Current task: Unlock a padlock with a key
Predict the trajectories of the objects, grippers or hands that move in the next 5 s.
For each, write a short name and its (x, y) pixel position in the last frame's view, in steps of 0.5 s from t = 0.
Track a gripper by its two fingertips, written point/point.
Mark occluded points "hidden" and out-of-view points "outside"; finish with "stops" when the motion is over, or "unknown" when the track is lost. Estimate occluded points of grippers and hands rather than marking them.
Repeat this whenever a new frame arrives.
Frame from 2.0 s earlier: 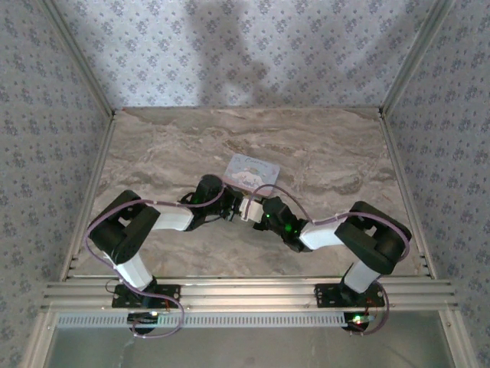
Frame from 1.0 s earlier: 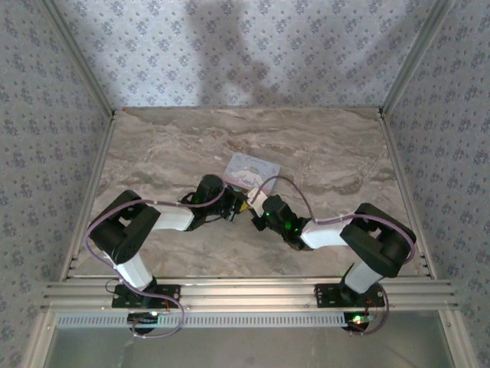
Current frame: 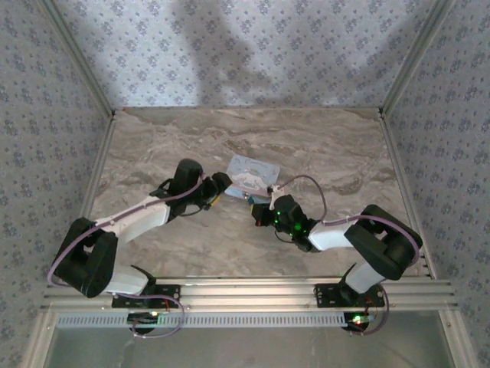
small metal key: (253, 206) (253, 208) (253, 209) (244, 212) (242, 212) (249, 209) (249, 209) (249, 209) (249, 209) (249, 211) (250, 213)
robot's left gripper: (220, 193)/(230, 180) (214, 161)/(230, 155) (223, 164)/(240, 159) (223, 167)/(240, 162) (219, 173)/(235, 167) (218, 179)/(235, 173) stops
robot's right gripper: (251, 205)/(252, 205) (251, 208)/(251, 208) (251, 208)/(252, 209) (255, 206)/(263, 207) (258, 194)/(266, 194) (261, 196)/(270, 194) (257, 200)/(265, 199) (252, 199)/(259, 198) stops

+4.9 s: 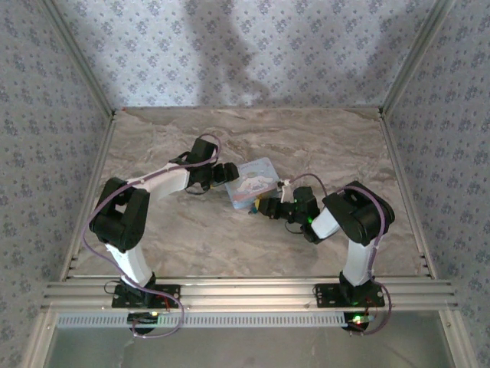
small blue padlock: (254, 209) (255, 209) (256, 209) (261, 204) (264, 200) (271, 204) (281, 216) (286, 227) (282, 238) (279, 247) (274, 246)
small metal key: (250, 213) (251, 215) (252, 214) (257, 209) (261, 204) (268, 210) (278, 221) (283, 233) (281, 244) (278, 253) (276, 253)
robot's left gripper: (219, 180)/(236, 173) (219, 180)/(236, 173) (219, 180)/(236, 173) (219, 180)/(236, 173) (219, 180)/(236, 173) (214, 179)/(234, 172) (197, 167)/(219, 160) (185, 177)/(207, 173) (180, 182)/(202, 178) stops
robot's right gripper: (255, 201)/(258, 201) (257, 202)/(258, 202) (259, 201)/(259, 201) (265, 197)/(265, 197) (268, 193)/(269, 193) (275, 187)/(275, 187) (286, 196)/(287, 196) (289, 226)/(290, 226) (287, 240)/(287, 240) (276, 239)/(277, 239) (267, 239)/(267, 239)

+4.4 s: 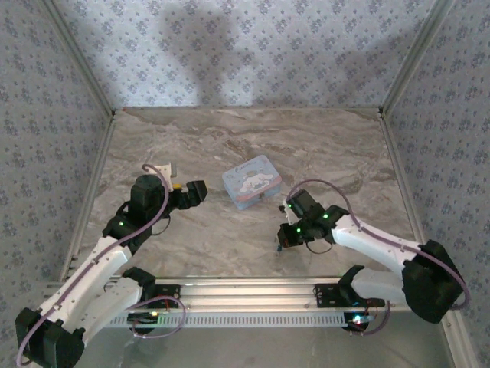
small blue padlock: (279, 247) (275, 247) (271, 246) stops
robot's left gripper: (179, 183)/(202, 180) (180, 184)/(202, 180) (180, 185)/(203, 181) (180, 185)/(203, 181) (177, 183)/(200, 179) (171, 182)/(196, 177) (170, 181)/(195, 176) (170, 181)/(196, 177) (165, 180)/(191, 175) (147, 169)/(176, 164) (134, 174)/(162, 170)
robot's right gripper: (279, 238)/(279, 238) (269, 239)/(269, 239) (264, 238)/(266, 238) (264, 230)/(272, 228) (288, 198)/(306, 194) (318, 183)/(346, 183) (337, 185)/(365, 191) (335, 180)/(361, 185) (330, 175)/(356, 178) (328, 171)/(354, 172) (328, 171)/(354, 172)

